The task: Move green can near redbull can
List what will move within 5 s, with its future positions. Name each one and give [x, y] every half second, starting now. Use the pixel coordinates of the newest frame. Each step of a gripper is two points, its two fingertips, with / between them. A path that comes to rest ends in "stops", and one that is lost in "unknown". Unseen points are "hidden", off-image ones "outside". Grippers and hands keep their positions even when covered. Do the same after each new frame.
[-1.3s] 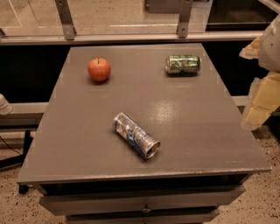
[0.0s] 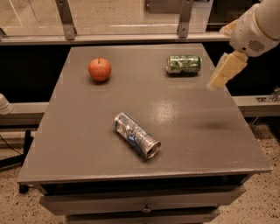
green can: [183, 64] [183, 64] [183, 64] [183, 64] [183, 64] [185, 63] [189, 64] [194, 73] [193, 93] [189, 113] [184, 127]
robot gripper: [212, 88]/[220, 31] [201, 82]/[212, 32] [189, 76]/[204, 33] [181, 74]/[197, 37] [179, 77]/[191, 45] [180, 69]/[187, 50] [185, 69]/[189, 52] [190, 77]/[193, 60] [190, 98]/[190, 78] [187, 120]/[185, 97] [182, 135]/[179, 110]

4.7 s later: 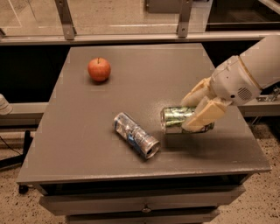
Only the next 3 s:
green can: [187, 120] [184, 130] [182, 131] [181, 130] [179, 129] [180, 131] [181, 131]
robot gripper: [185, 127]/[183, 104] [181, 137]/[178, 113] [179, 139]/[176, 115] [181, 144]/[176, 109] [192, 161]/[179, 95] [196, 157]/[186, 92] [208, 143]/[203, 82]

